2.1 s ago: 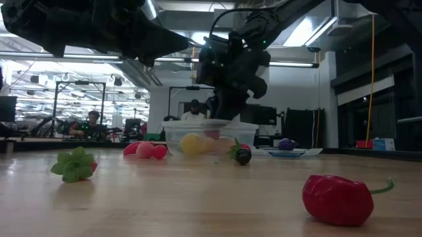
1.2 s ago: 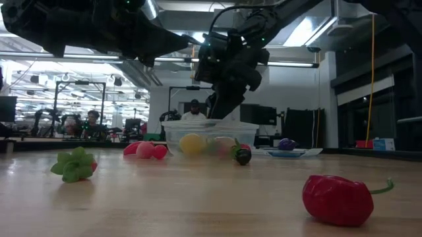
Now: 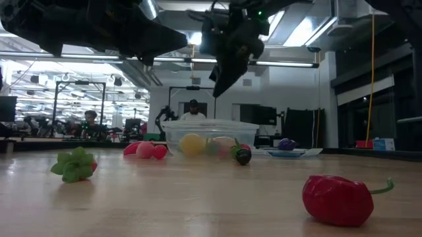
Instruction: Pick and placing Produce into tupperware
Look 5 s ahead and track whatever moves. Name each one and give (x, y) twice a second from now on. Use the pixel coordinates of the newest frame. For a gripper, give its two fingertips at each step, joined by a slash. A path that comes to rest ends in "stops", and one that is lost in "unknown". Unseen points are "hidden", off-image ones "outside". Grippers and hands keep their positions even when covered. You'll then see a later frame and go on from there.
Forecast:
robot's left gripper: (187, 42)/(186, 40) (187, 42)/(186, 40) (187, 41)/(187, 40) (187, 40)/(186, 39) (187, 54)/(187, 53) (175, 79)/(177, 79) (146, 89)/(150, 91) (137, 102)/(145, 103) (135, 108)/(145, 108) (131, 127)/(140, 132) (130, 138)/(140, 143)
robot's right gripper: (215, 95)/(215, 95) (224, 70)/(224, 70) (250, 46)/(250, 46) (267, 62)/(267, 62) (274, 59)/(273, 59) (274, 60)/(274, 60) (274, 62)/(274, 62) (275, 65)/(275, 65) stops

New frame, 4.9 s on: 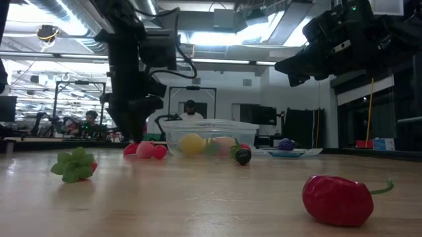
red chili pepper: (142, 149) (142, 149) (142, 149) (142, 149) (142, 149) (140, 146) (138, 129) (144, 96) (151, 72) (160, 65) (162, 51)
robot's left gripper: (128, 138)/(138, 143) (141, 139)/(152, 141) (133, 147)/(144, 150) (139, 148)/(150, 150) (135, 155)/(144, 159) (139, 155)/(141, 156) (137, 135)/(140, 136) (147, 98)/(149, 98) (152, 82)/(154, 80) (167, 69)/(168, 66) (168, 52)/(167, 48)

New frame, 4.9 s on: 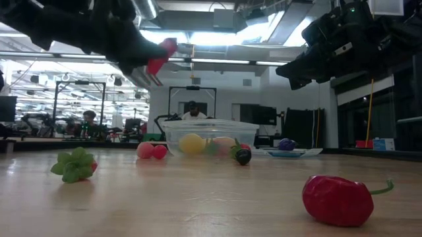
red chili pepper: (162, 55) (160, 36) (165, 56) (192, 75) (202, 94) (200, 102) (197, 105) (197, 99) (199, 116) (196, 120) (193, 125)
robot's left gripper: (168, 59)/(168, 55) (166, 40)/(164, 35) (171, 59)/(171, 56) (197, 80)/(197, 78) (205, 99)/(206, 98) (203, 105)/(205, 104) (199, 109)/(201, 107) (197, 101)/(199, 100) (201, 119)/(203, 119) (195, 129)/(198, 128) (193, 131)/(195, 131)

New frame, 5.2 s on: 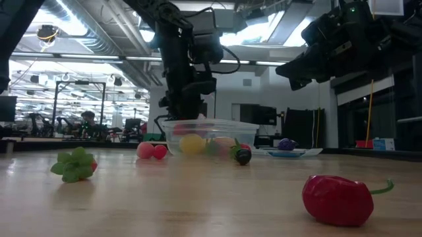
red chili pepper: (191, 128) (189, 138) (189, 139) (189, 145) stops
clear plastic container: (210, 138) (208, 138) (207, 138) (203, 138) stops
robot's left gripper: (189, 134)/(192, 134) (190, 145)/(192, 145) (188, 146)/(192, 146) (187, 139)/(194, 139) (191, 103)/(196, 102) (185, 79)/(191, 80) (174, 64)/(174, 59) (161, 61)/(153, 54) (154, 70)/(145, 64) (150, 91)/(142, 89) (158, 83)/(151, 83)
robot's right gripper: (276, 71)/(276, 71) (276, 70)/(276, 70) (276, 71)/(276, 71) (276, 71)/(276, 71) (277, 72)/(276, 72) (277, 74)/(277, 74) (279, 71)/(278, 71) (278, 69)/(278, 69) (264, 73)/(263, 76) (265, 48)/(269, 62) (264, 64)/(275, 81)

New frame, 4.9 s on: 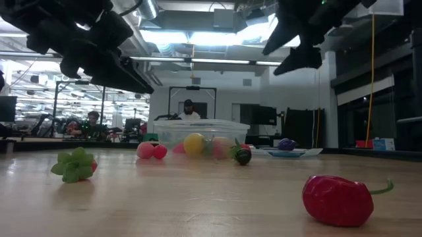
purple eggplant: (288, 145) (288, 145) (288, 145) (288, 145) (288, 145) (288, 145) (288, 145) (288, 145) (288, 145) (282, 135) (276, 126)
robot's left gripper: (153, 92)/(146, 92) (166, 69)/(159, 67) (168, 70)/(163, 68) (167, 73)/(162, 71) (166, 73)/(161, 71) (165, 71)/(159, 69) (163, 77)/(156, 75) stops
robot's right gripper: (264, 56)/(274, 75) (268, 85)/(281, 97) (271, 101)/(286, 108) (272, 114)/(291, 115) (272, 118)/(292, 121) (270, 127)/(291, 129) (273, 131)/(294, 132) (275, 144)/(297, 146) (276, 152)/(298, 154) (281, 152)/(289, 153) (283, 148)/(290, 149)

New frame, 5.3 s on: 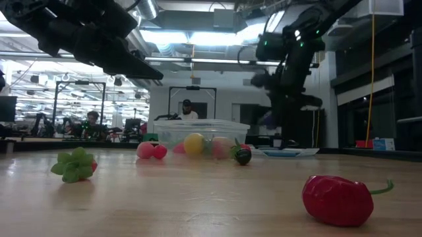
purple eggplant: (272, 120) (260, 98) (247, 75) (234, 53) (234, 57) (235, 62) (232, 71) (221, 86) (209, 100) (199, 108) (194, 107)
robot's right gripper: (274, 126)/(279, 128) (266, 105)/(269, 107) (254, 94)/(256, 96) (232, 61)/(233, 65) (231, 65)/(230, 69) (234, 72)/(234, 76) (232, 81)/(232, 85) (219, 95)/(219, 98) (214, 110)/(214, 113) (202, 117)/(202, 120) (203, 115)/(204, 119)

